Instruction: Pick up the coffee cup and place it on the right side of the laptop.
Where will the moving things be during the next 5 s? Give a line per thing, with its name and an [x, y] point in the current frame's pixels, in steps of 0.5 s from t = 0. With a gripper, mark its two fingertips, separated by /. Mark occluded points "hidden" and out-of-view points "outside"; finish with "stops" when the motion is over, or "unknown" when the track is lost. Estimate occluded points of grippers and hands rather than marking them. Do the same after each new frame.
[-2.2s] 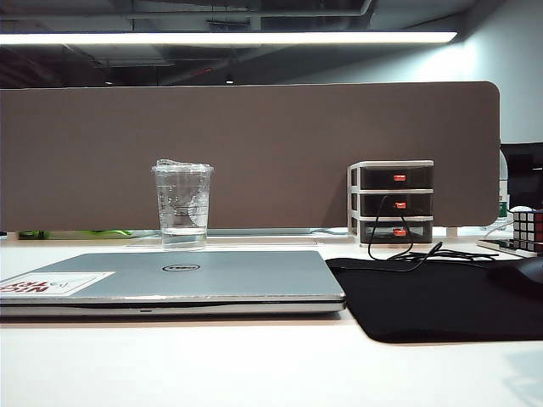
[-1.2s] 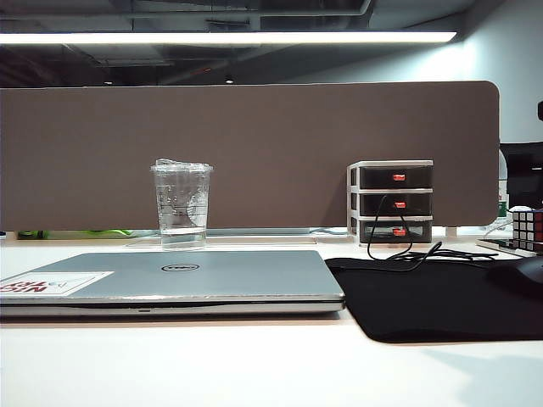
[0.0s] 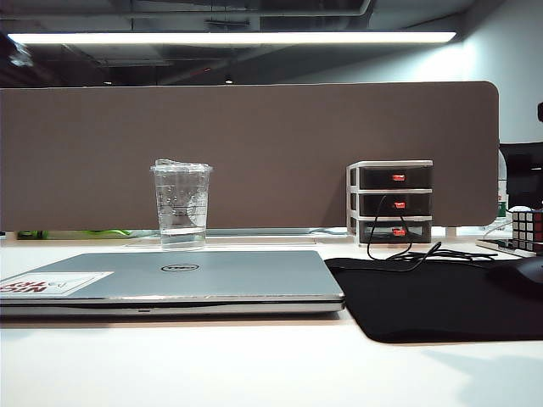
clear plastic cup with lid: [182, 204] [182, 204] [182, 204] [182, 204] [182, 204] [186, 204] [187, 204] [190, 204] [197, 203] [238, 184] [330, 176]
robot's left gripper: outside/[32, 53] [27, 103]/[80, 100] [81, 165]/[120, 167] [130, 198]/[154, 199] [156, 212]/[175, 214] [181, 207]/[199, 207] [191, 204]/[210, 208] [199, 198]/[219, 203] [206, 198]/[221, 201] [249, 173]/[262, 175] [348, 163]/[361, 163]

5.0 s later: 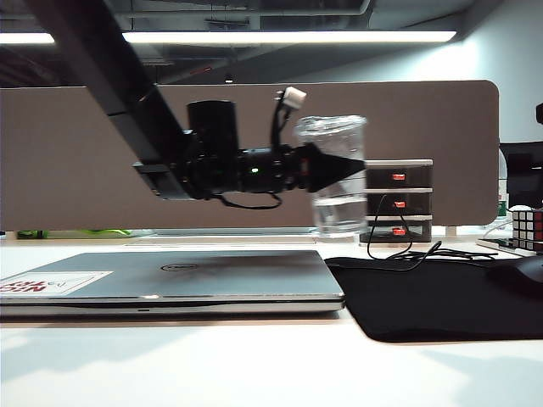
clear plastic cup with lid: [335, 176] [388, 171] [416, 186] [430, 205] [429, 212] [429, 212] [429, 212] [428, 212] [424, 212] [419, 212] [417, 213]
robot's left gripper: [353, 163]/[366, 163] [417, 159]/[425, 155] [449, 177]/[457, 174] [459, 194]/[468, 197] [459, 198]/[469, 203] [459, 198]/[469, 203] [459, 198]/[469, 204] [456, 203]/[470, 211] [441, 202]/[450, 209] [413, 197]/[402, 202] [354, 200]/[338, 201]

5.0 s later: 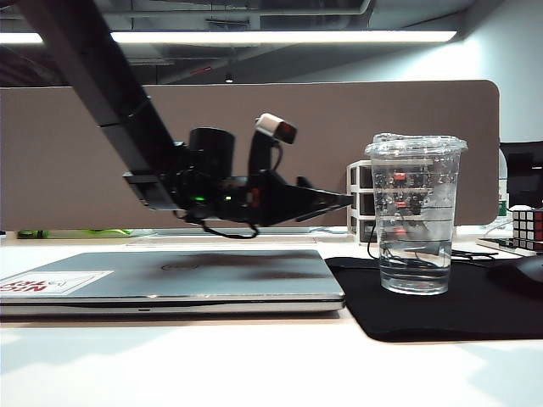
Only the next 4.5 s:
robot's left gripper: [350, 200]/[335, 201] [268, 200]/[266, 198] [242, 202]/[242, 201] [168, 200]/[170, 200] [55, 191]/[58, 191] outside outside outside outside outside

